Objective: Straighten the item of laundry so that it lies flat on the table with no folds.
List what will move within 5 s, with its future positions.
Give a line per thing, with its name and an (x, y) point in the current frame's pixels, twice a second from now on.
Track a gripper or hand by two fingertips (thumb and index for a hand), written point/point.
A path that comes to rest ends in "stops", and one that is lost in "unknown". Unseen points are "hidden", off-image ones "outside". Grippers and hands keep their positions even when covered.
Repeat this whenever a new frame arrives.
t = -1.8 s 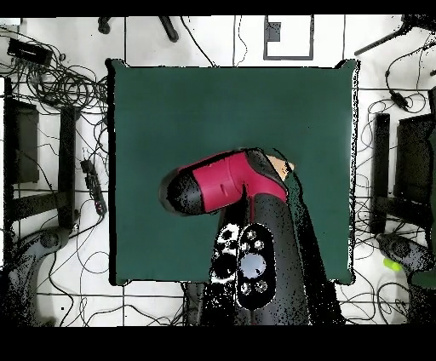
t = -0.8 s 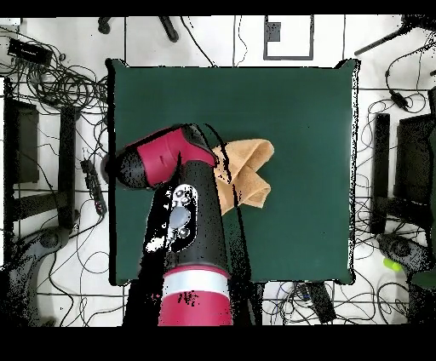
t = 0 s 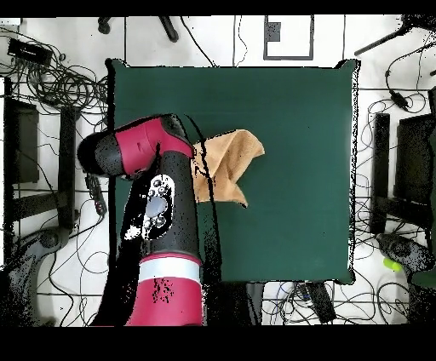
tan towel: (203, 168) (199, 167) (198, 166) (197, 158) (200, 154) stops
gripper: (174, 158)/(174, 158) (170, 149)/(170, 149) (169, 149)/(169, 149) (176, 144)/(176, 144) (188, 115)/(196, 132) (190, 112)/(198, 129) (264, 116)/(273, 132) (346, 135)/(358, 148) (361, 152)/(374, 164) (335, 146)/(345, 157) (308, 146)/(317, 158)

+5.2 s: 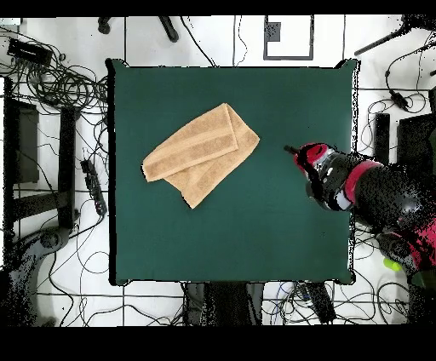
human hand: outside outside outside outside outside outside (37, 35)/(28, 46) (34, 43)/(35, 52) (32, 48)/(39, 56) (42, 38)/(47, 42) outside
gripper: (297, 148)/(304, 159) (272, 152)/(278, 162) (245, 147)/(251, 155) (230, 148)/(236, 155) (216, 155)/(222, 161) (207, 155)/(215, 159) (214, 159)/(222, 163) (221, 171)/(231, 174) (221, 176)/(231, 179) (212, 182)/(222, 185) (199, 193)/(209, 194)

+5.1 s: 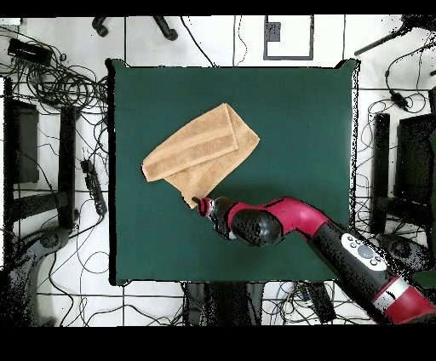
gripper: (196, 198)/(207, 199) (195, 206)/(205, 207) (200, 207)/(209, 209) (211, 210)/(218, 214) (202, 212)/(209, 215) (188, 211)/(196, 213) (179, 202)/(188, 203) (188, 191)/(196, 192) (201, 186)/(209, 188) (206, 187)/(206, 187) (207, 187)/(207, 187)

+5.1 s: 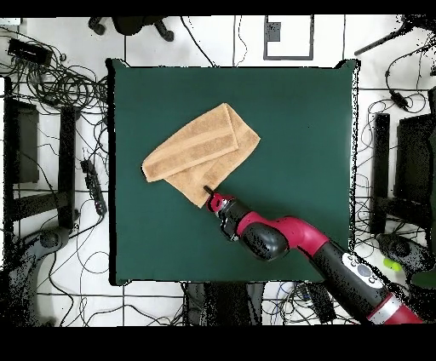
tan towel: (202, 153) (230, 173) (249, 186) (253, 189) (253, 189) (266, 188) (275, 190) (278, 193) (265, 197) (257, 192) (251, 183)
gripper: (208, 187)/(208, 187) (247, 202)/(247, 202) (277, 220)/(277, 220) (266, 217)/(266, 217) (264, 214)/(264, 214) (278, 210)/(278, 210) (276, 199)/(276, 199) (278, 200)/(278, 200) (265, 204)/(265, 204) (256, 200)/(256, 200) (248, 190)/(248, 190)

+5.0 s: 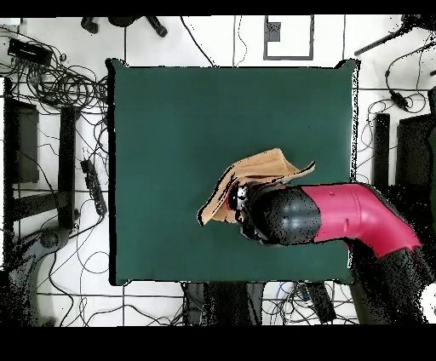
tan towel: (251, 183) (240, 168) (240, 162) (269, 173) (275, 167) (275, 157) (274, 155) (261, 154) (239, 155) (220, 164) (203, 172)
gripper: (249, 192)/(249, 192) (236, 177)/(236, 177) (246, 178)/(246, 178) (272, 178)/(272, 178) (303, 175)/(303, 175) (268, 179)/(268, 179) (281, 180)/(281, 180) (256, 169)/(256, 169) (227, 167)/(227, 167) (203, 179)/(203, 179) (167, 183)/(167, 183)

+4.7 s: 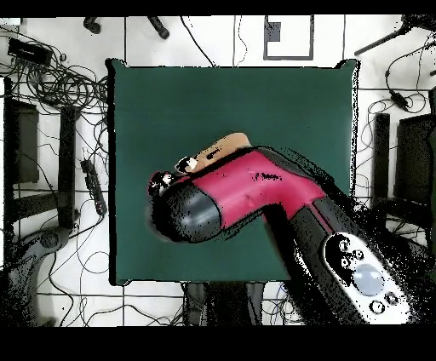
tan towel: (208, 168) (200, 175) (192, 179) (182, 181) (169, 178) (181, 160) (223, 142) (234, 153) (226, 150) (225, 151) (237, 177)
gripper: (184, 181)/(184, 181) (151, 185)/(151, 185) (139, 198)/(139, 198) (118, 190)/(118, 190) (121, 187)/(121, 187) (169, 151)/(169, 151) (266, 159)/(266, 159) (267, 184)/(267, 184) (241, 185)/(241, 185) (244, 193)/(244, 193) (286, 213)/(286, 213)

